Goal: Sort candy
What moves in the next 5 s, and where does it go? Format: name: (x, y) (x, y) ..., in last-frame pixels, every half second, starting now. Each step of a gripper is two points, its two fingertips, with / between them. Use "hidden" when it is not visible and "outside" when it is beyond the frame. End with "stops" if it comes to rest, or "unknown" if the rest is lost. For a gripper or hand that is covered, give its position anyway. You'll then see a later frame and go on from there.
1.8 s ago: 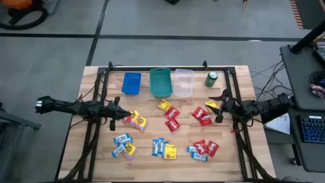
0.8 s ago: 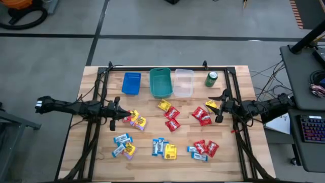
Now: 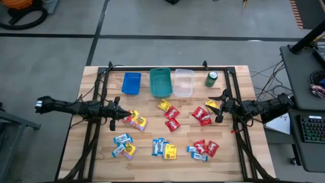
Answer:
robot's left gripper: (131, 115)/(131, 115) (131, 115)/(131, 115) (131, 114)/(131, 114) (120, 100)/(120, 100) (125, 104)/(125, 104) (141, 109)/(141, 109) (153, 111)/(153, 111) (151, 114)/(151, 114) (152, 114)/(152, 114) (147, 114)/(147, 114) (146, 113)/(146, 113)
robot's right gripper: (205, 106)/(207, 100) (205, 106)/(207, 100) (205, 106)/(207, 100) (206, 104)/(207, 100) (206, 104)/(207, 99) (204, 98)/(206, 94) (201, 92)/(205, 88) (205, 96)/(209, 92) (201, 93)/(205, 90) (199, 103)/(203, 99) (201, 115)/(205, 111)

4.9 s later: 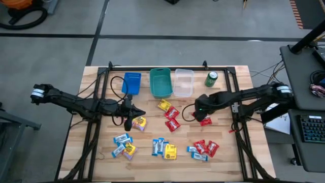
red candy packet: (199, 113) (196, 112) (193, 110) (190, 108) (184, 90) (183, 81) stops
robot's left gripper: (145, 113)/(145, 113) (146, 114)/(146, 114) (147, 115)/(147, 115) (147, 115)/(147, 115) (148, 111)/(148, 111) (148, 111)/(148, 111) (148, 111)/(148, 111) (140, 121)/(140, 121) (142, 124)/(142, 124) (141, 120)/(143, 123) (141, 120)/(143, 123)
robot's right gripper: (201, 114)/(205, 110) (197, 115)/(201, 111) (195, 114)/(195, 113) (191, 108)/(191, 108) (183, 93)/(183, 93) (187, 81)/(188, 80) (182, 84)/(186, 81) (181, 101)/(184, 97) stops

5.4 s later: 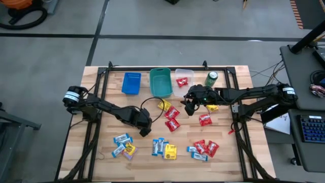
robot's left gripper: (142, 122)/(142, 122) (143, 120)/(143, 120) (138, 92)/(138, 92) (131, 80)/(131, 80) (132, 83)/(133, 83) (135, 85)/(137, 87) (150, 107)/(151, 109) (150, 127)/(150, 130) (142, 125)/(142, 128) (135, 120)/(134, 123) (135, 119)/(134, 122)
robot's right gripper: (181, 102)/(183, 97) (181, 102)/(183, 97) (181, 102)/(184, 97) (182, 98)/(185, 94) (182, 98)/(185, 94) (181, 104)/(184, 101) (179, 111)/(182, 107) (180, 119)/(183, 115) (177, 125)/(180, 121) (172, 126)/(175, 123) (172, 126)/(173, 124)

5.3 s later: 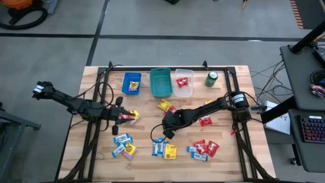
robot's left gripper: (135, 116)/(135, 119) (135, 109)/(135, 112) (135, 105)/(136, 107) (136, 105)/(136, 108) (137, 107)/(138, 110) (138, 108)/(139, 110) (139, 108)/(140, 111) (139, 111)/(140, 113) (133, 125)/(134, 127) (121, 137)/(121, 141) (119, 134)/(120, 138)
robot's right gripper: (172, 125)/(172, 125) (173, 110)/(173, 109) (185, 78)/(185, 78) (187, 77)/(187, 77) (186, 79)/(186, 79) (184, 78)/(184, 78) (184, 78)/(185, 78) (182, 75)/(182, 75) (179, 90)/(179, 89) (179, 99)/(179, 98) (179, 99)/(179, 98)

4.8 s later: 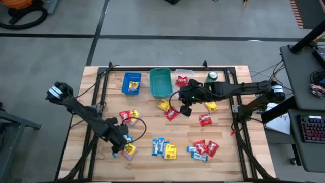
blue and white candy bar: (121, 138) (123, 138) (124, 137) (129, 131) (141, 107) (154, 76) (157, 80) (158, 83) stops
robot's left gripper: (119, 134)/(120, 138) (120, 136)/(121, 139) (120, 137)/(120, 137) (127, 131)/(127, 131) (144, 99)/(144, 99) (154, 75)/(154, 75) (156, 77)/(156, 77) (155, 75)/(157, 79) (155, 87)/(156, 92) (156, 98)/(156, 104) (156, 98)/(157, 103)
robot's right gripper: (179, 99)/(179, 98) (179, 99)/(179, 98) (179, 99)/(180, 98) (182, 101)/(182, 100) (186, 104)/(186, 104) (184, 101)/(184, 101) (184, 101)/(184, 101) (184, 103)/(185, 103) (206, 115)/(207, 115) (207, 118)/(208, 118) (205, 123)/(206, 121)

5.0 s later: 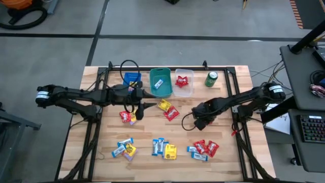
red candy packet: (205, 119) (205, 119) (205, 119) hidden hidden (187, 80) (188, 76) (183, 79) (180, 85) stops
robot's left gripper: (156, 98)/(157, 103) (156, 98)/(157, 103) (158, 99)/(158, 104) (155, 106)/(156, 111) (150, 109)/(151, 114) (147, 117)/(148, 122) (147, 118)/(148, 122) (147, 117)/(148, 121) (143, 116)/(145, 121) (132, 115)/(134, 121) (126, 118)/(127, 123)
robot's right gripper: (205, 123)/(206, 121) (207, 124)/(212, 120) (203, 123)/(207, 121) (202, 119)/(203, 119) (184, 112)/(184, 112) (183, 89)/(183, 89) (188, 76)/(188, 75) (183, 79)/(185, 78) (180, 81)/(184, 79) (177, 92)/(180, 89) (177, 94)/(180, 91)

